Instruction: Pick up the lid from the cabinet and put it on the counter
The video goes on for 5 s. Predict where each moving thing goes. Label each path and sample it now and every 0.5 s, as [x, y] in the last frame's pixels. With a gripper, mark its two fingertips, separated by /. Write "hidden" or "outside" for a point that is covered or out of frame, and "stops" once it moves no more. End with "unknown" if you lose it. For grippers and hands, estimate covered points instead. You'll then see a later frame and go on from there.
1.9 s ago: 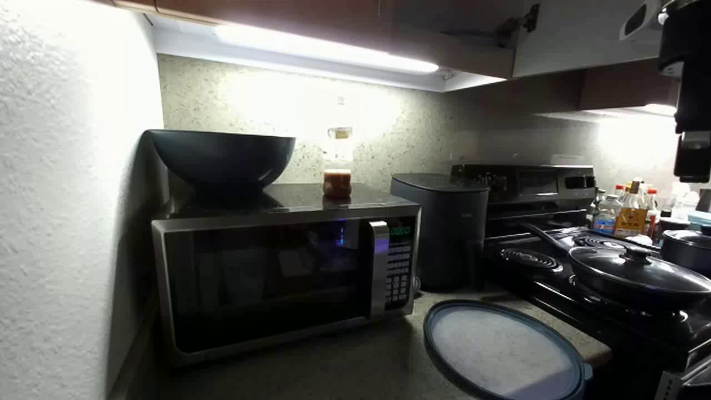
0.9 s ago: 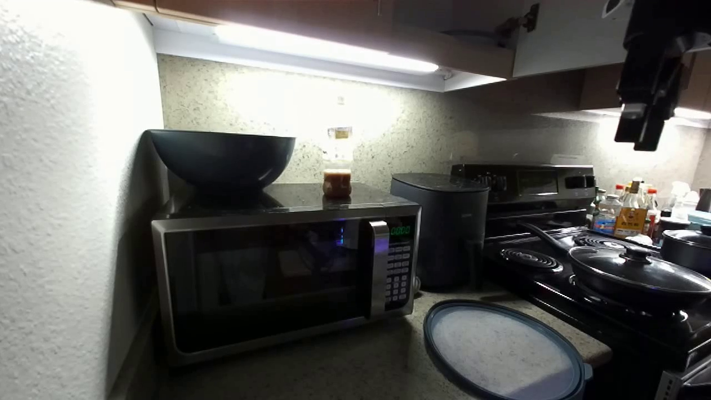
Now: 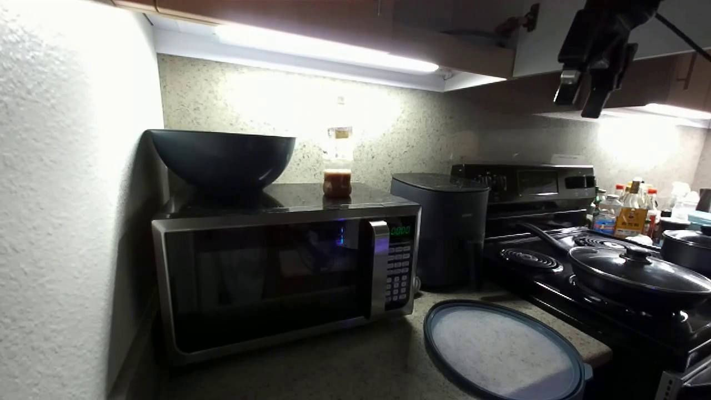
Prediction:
black robot gripper: [563, 103]/[590, 117] [503, 64]/[533, 83] [490, 52]/[520, 73] [490, 38]/[521, 61] [494, 23]/[523, 46] [498, 9]/[526, 32] [493, 5]/[519, 30] [484, 5]/[509, 32] [478, 5]/[501, 35] [484, 5]/[510, 38] [483, 5]/[509, 41]

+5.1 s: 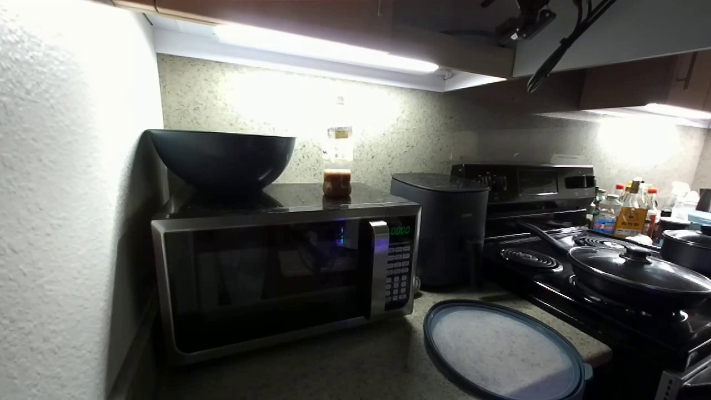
clear lid with blue rim: [472, 34] [472, 34] [470, 33] [467, 28] [475, 16] [482, 3] [476, 2] [449, 1] [449, 20] [456, 44] [463, 81]
black robot gripper: [482, 6]/[509, 41] [468, 18]/[485, 45] [463, 20]/[479, 40] [434, 25]/[462, 43] [431, 22]/[469, 28] [500, 0]/[508, 0] [499, 0]/[507, 0] outside outside [484, 7]/[492, 16] [483, 39]/[491, 47]

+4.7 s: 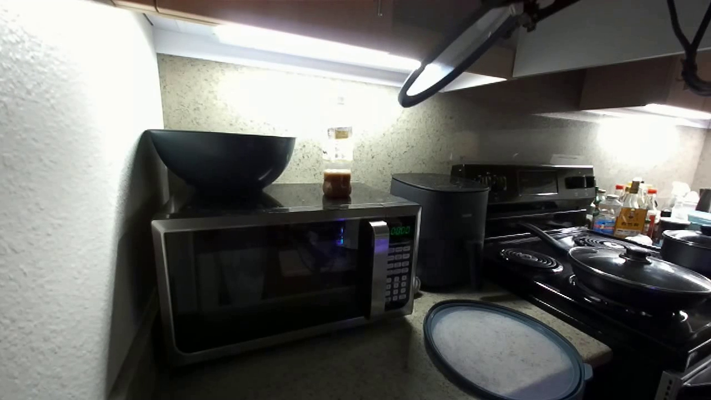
clear lid with blue rim: [459, 52] [464, 95] [470, 137] [478, 179] [500, 246] [510, 280] [515, 287] [512, 295] [484, 309] [468, 337] [475, 349]
black robot gripper: [484, 7]/[492, 16] [482, 55]/[490, 63] [480, 103]/[488, 110] [485, 147]/[495, 153] [506, 213]/[518, 218] [516, 244]/[528, 251] [519, 247]/[532, 254] [511, 245]/[531, 257] [491, 233]/[529, 261] [484, 224]/[537, 263] [484, 224]/[537, 263]

